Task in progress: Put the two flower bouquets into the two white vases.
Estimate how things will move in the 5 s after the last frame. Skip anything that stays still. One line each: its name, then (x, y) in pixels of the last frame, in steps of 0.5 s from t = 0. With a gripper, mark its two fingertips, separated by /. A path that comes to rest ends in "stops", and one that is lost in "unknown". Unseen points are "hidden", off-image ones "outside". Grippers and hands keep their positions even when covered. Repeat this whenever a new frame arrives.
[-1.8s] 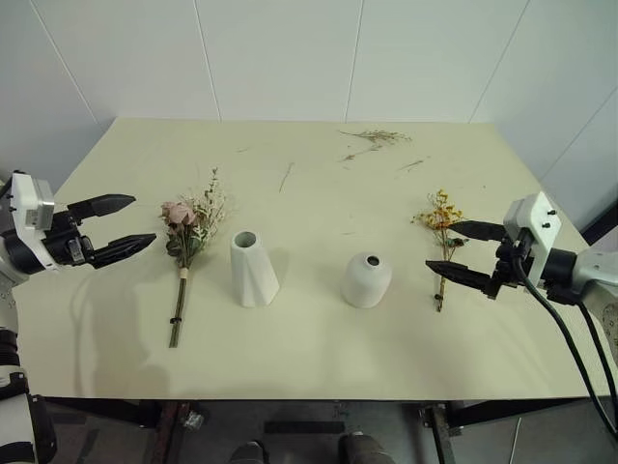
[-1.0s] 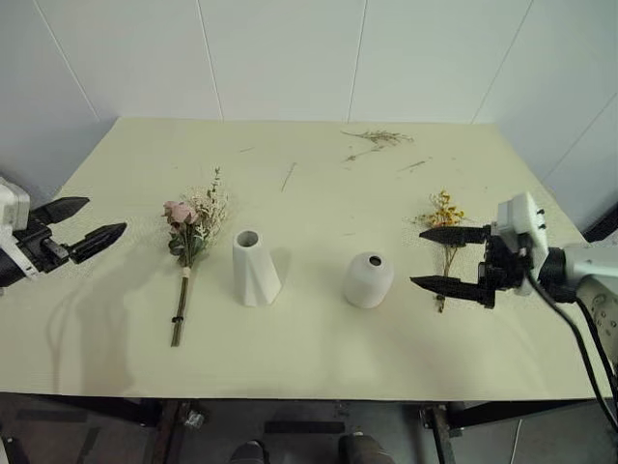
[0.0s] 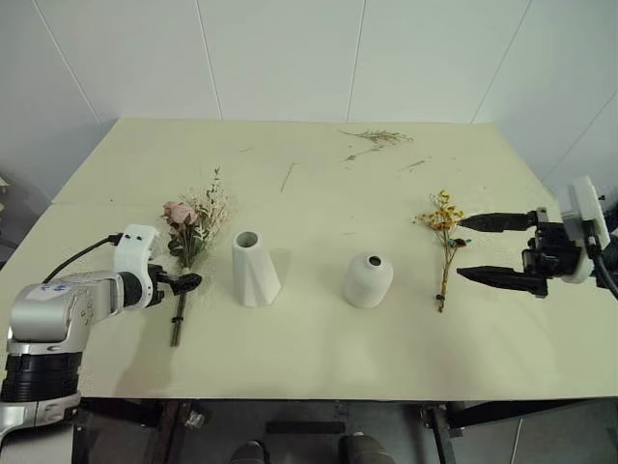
pink rose bouquet: (191, 234) (198, 231) (188, 181) (180, 91) (191, 33) (198, 11) (183, 16) (181, 34) (196, 51) (222, 72) (235, 94)
left gripper: (174, 274)/(201, 279) (188, 270)/(200, 274) (184, 228)/(189, 230) (186, 153)/(192, 155) (209, 93)/(215, 95) (224, 64)/(230, 66) (217, 80)/(224, 82) (220, 107)/(227, 109) (235, 128)/(241, 130) (253, 151)/(259, 154) (255, 173)/(261, 177)
right gripper: (458, 222)/(456, 271) (468, 206)/(468, 258) (479, 197)/(480, 249) (487, 202)/(487, 255) (494, 207)/(493, 261) (498, 205)/(494, 259) (497, 204)/(492, 258) (496, 205)/(491, 259) (495, 208)/(490, 259) stops

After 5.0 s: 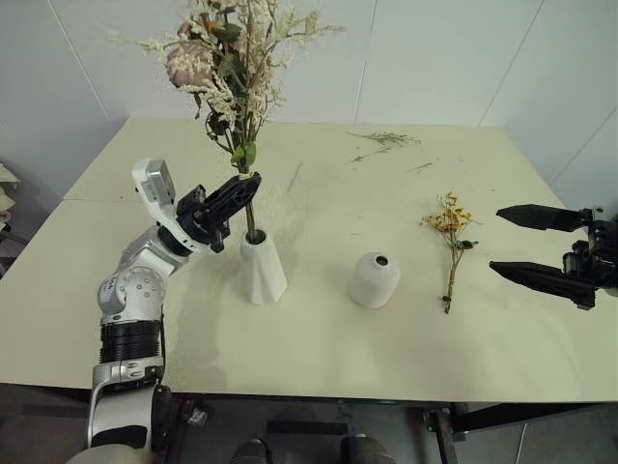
pink rose bouquet: (235, 94) (245, 109) (255, 131) (265, 154) (268, 164) (264, 163) (259, 162) stops
yellow flower bouquet: (452, 240) (452, 240) (452, 240) (452, 240) (451, 239) (448, 238) (446, 238) (444, 237) (442, 236) (435, 220) (440, 151)
left gripper: (255, 173)/(261, 177) (261, 188)/(267, 193) (232, 191)/(238, 209) (203, 193)/(209, 224) (181, 187)/(184, 230) (195, 188)/(192, 244) (204, 188)/(201, 250) (223, 208)/(226, 269) (226, 223)/(234, 286) (214, 227)/(222, 291) (213, 221)/(217, 285)
right gripper: (496, 213)/(489, 264) (496, 212)/(490, 263) (496, 217)/(488, 265) (496, 221)/(486, 268) (491, 229)/(475, 266) (479, 236)/(456, 258) (466, 242)/(442, 254) (451, 248)/(434, 256) (437, 252)/(427, 257) (435, 240)/(430, 243) (444, 185)/(438, 187)

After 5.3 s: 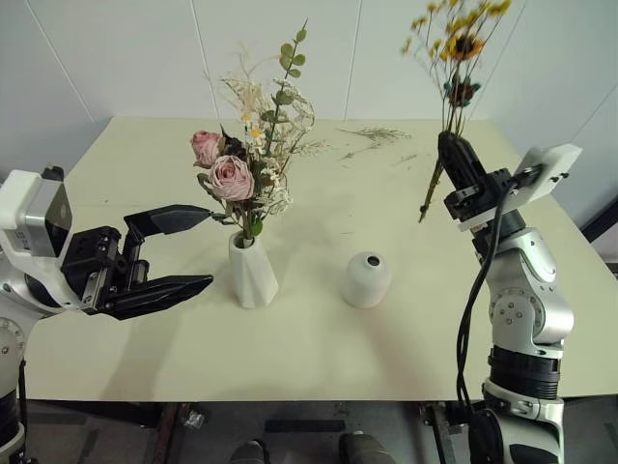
yellow flower bouquet: (456, 82) (432, 83) (393, 105) (367, 121) (355, 129) (356, 117) (362, 115) (366, 136) (376, 141) (398, 141) (401, 138)
left gripper: (212, 213)/(213, 277) (218, 214)/(218, 279) (223, 216)/(223, 279) (228, 214)/(229, 279) (225, 209)/(227, 271) stops
right gripper: (446, 132)/(439, 134) (425, 141)/(418, 144) (397, 168)/(389, 171) (377, 186)/(370, 189) (369, 190)/(362, 193) (367, 183)/(360, 186) (374, 181)/(366, 184) (375, 193)/(368, 196) (378, 197)/(371, 200) (384, 203)/(377, 207) (384, 203)/(377, 207)

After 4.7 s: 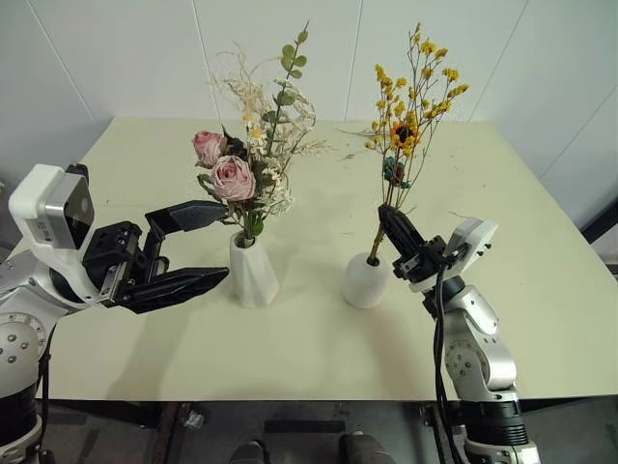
yellow flower bouquet: (403, 141) (400, 136) (399, 142) (401, 137) (404, 136) (404, 140) (398, 146) (392, 156) (390, 180) (378, 198) (362, 202)
right gripper: (385, 204)/(379, 208) (383, 202)/(377, 206) (382, 207)/(376, 211) (383, 203)/(376, 206) (387, 201)/(380, 205) (388, 204)/(381, 207) (384, 207)/(377, 210) (380, 213)/(373, 216) (381, 229)/(375, 232) (376, 241)/(369, 245) (379, 236)/(362, 250)

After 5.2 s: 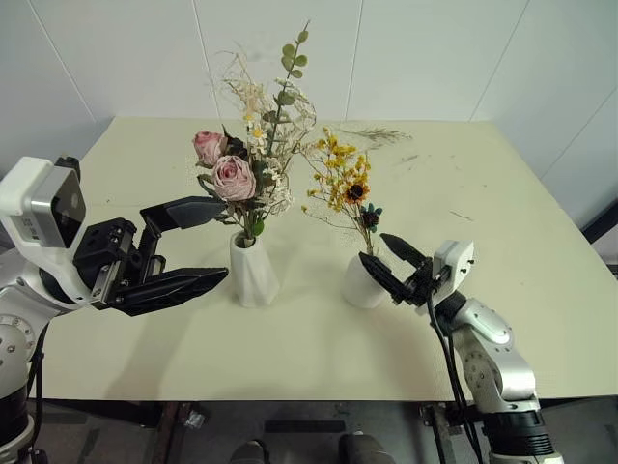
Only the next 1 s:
left gripper: (227, 203)/(229, 271) (229, 206)/(229, 270) (205, 208)/(206, 268)
right gripper: (380, 234)/(359, 252) (415, 238)/(390, 272) (476, 235)/(459, 276)

